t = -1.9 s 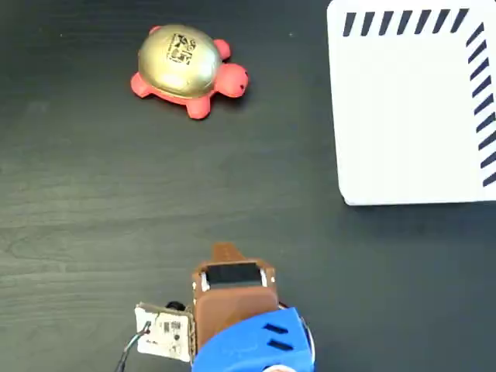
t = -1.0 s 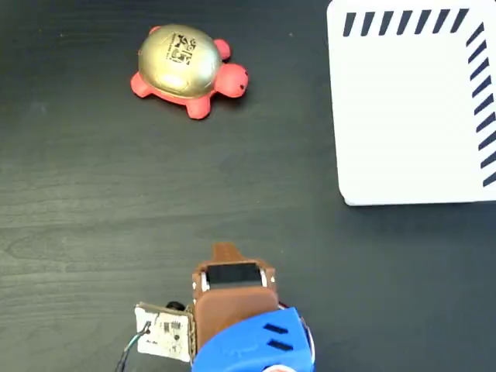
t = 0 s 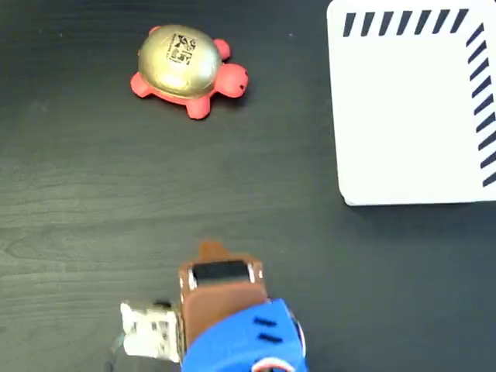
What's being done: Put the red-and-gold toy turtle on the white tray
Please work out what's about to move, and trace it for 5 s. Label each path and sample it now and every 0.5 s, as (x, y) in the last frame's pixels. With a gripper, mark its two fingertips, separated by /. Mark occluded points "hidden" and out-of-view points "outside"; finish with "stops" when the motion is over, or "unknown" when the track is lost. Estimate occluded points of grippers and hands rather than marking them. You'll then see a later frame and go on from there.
brown robot gripper: (211, 242)/(212, 249) (206, 140)/(207, 150) (184, 70)/(187, 91) (170, 37)/(175, 80) (183, 23)/(187, 91) (181, 20)/(186, 97) (174, 21)/(181, 99) (174, 23)/(181, 105) (174, 25)/(181, 105) (174, 31)/(181, 105) (174, 37)/(182, 105)

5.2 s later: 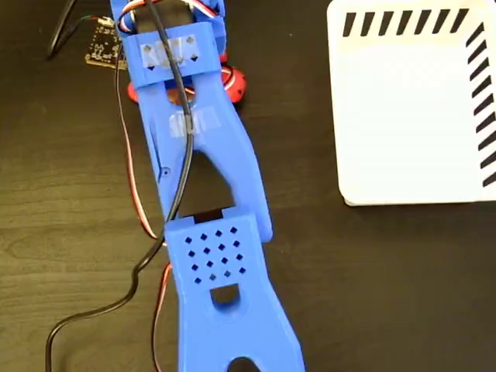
red-and-gold toy turtle: (186, 75) (187, 81) (189, 67) (191, 42) hidden (387, 66) (409, 87) (430, 105) (430, 92) (428, 92) (416, 91)
brown robot gripper: (174, 40)/(182, 105) (176, 46)/(183, 110) (177, 32)/(185, 97) (220, 9)/(222, 79) (319, 17)/(309, 86) (387, 31)/(369, 97) (409, 52)/(390, 115) (431, 69)/(410, 133) (439, 43)/(409, 132) (436, 28)/(404, 124) (406, 7)/(378, 90)

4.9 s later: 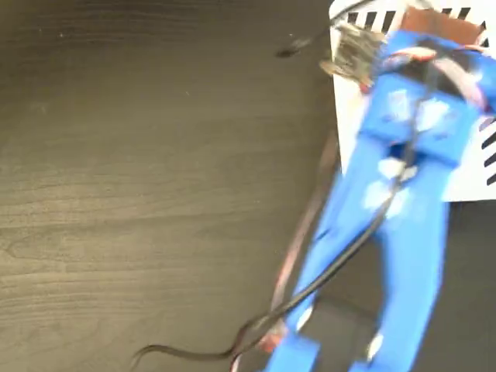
brown robot gripper: (425, 8)/(394, 97) (285, 11)/(276, 56) (198, 120)/(201, 135) (206, 168)/(209, 179) (214, 215)/(217, 224) (219, 247)/(222, 253) stops

